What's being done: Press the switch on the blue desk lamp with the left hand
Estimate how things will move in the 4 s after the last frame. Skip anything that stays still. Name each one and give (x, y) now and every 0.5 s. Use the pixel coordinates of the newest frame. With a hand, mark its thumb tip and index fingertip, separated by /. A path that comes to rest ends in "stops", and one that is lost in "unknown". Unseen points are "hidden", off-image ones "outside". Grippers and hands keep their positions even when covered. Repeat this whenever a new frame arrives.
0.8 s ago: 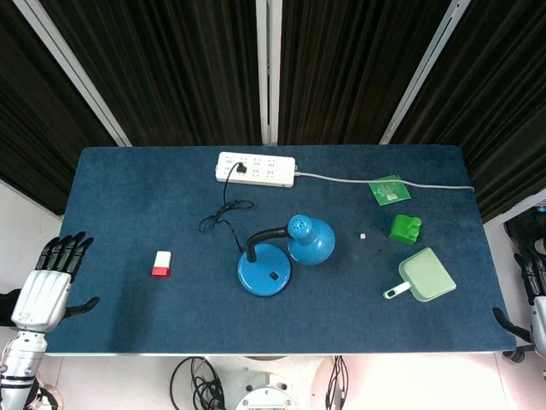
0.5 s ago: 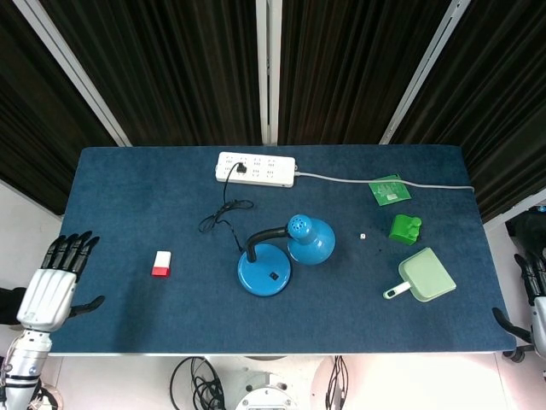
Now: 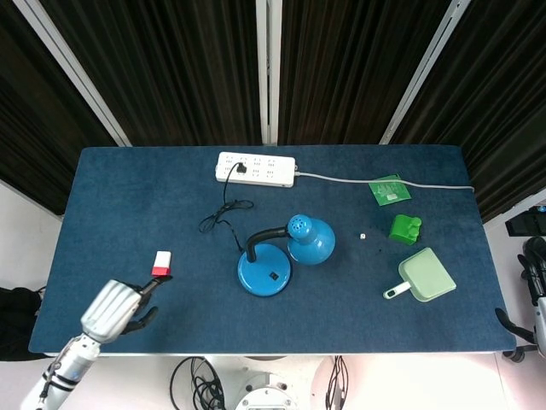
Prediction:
left robot hand: (157, 308)/(171, 277) (225, 319)/(248, 291) (242, 314)/(266, 282) (252, 309)/(276, 277) (251, 309)/(277, 277) (253, 309)/(278, 278) (256, 307)/(279, 280) (216, 302)/(232, 280) (159, 296)/(160, 280)
right robot hand: (497, 309)/(519, 255) (505, 310)/(535, 261) outside outside outside outside outside outside outside

